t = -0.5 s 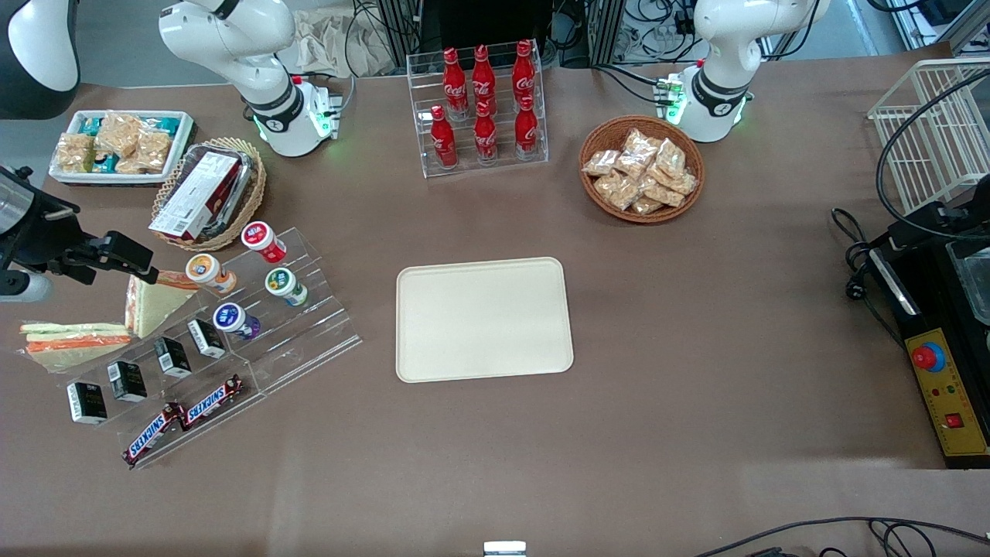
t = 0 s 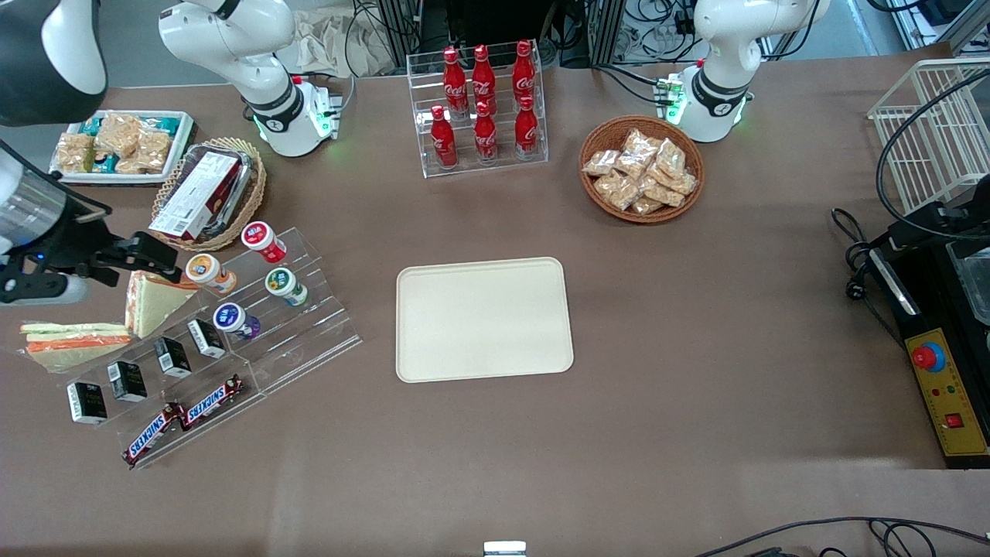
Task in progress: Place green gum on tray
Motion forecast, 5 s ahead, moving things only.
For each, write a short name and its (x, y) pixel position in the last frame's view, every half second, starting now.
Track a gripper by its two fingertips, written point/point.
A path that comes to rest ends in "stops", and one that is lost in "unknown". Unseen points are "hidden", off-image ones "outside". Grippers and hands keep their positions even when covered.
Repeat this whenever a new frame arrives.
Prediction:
green-lidded gum bottle: (286, 285) (286, 285) (286, 285) (286, 285) (286, 285) (286, 285) (281, 273) (274, 258) (267, 243) (342, 259) (404, 274)
black two-finger gripper: (186, 255)/(181, 278) (221, 259)/(214, 282) (257, 263)/(246, 285) (292, 266)/(278, 288) (296, 271)/(283, 291) (299, 276)/(287, 293) (295, 263)/(281, 281) (288, 244)/(273, 264) (281, 226)/(265, 247) (356, 248)/(341, 267) (419, 268)/(404, 285)

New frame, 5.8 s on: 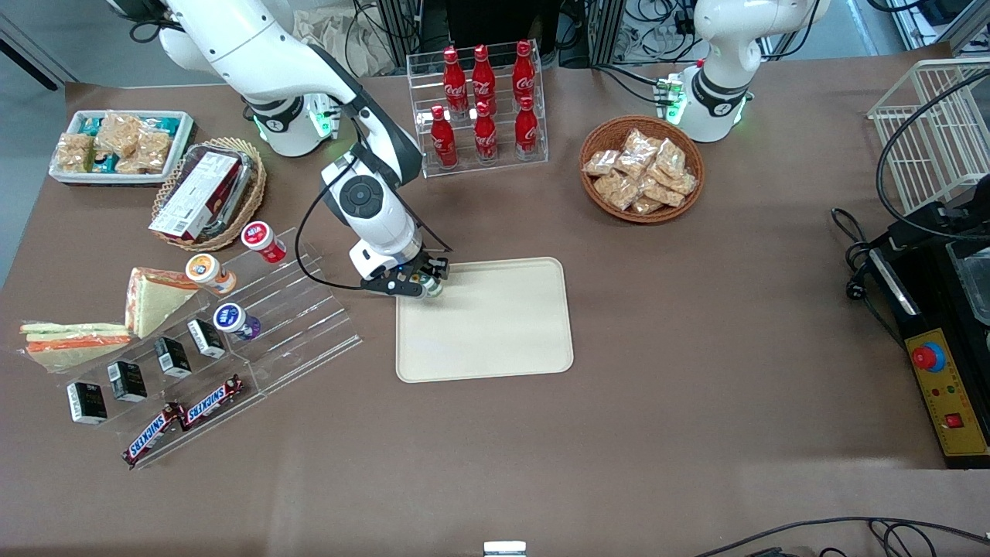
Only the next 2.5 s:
black two-finger gripper: (438, 275)/(422, 292) (447, 274)/(421, 295) (447, 274)/(418, 296) (403, 236)/(384, 260) (339, 204)/(332, 230) (165, 240)/(166, 265)

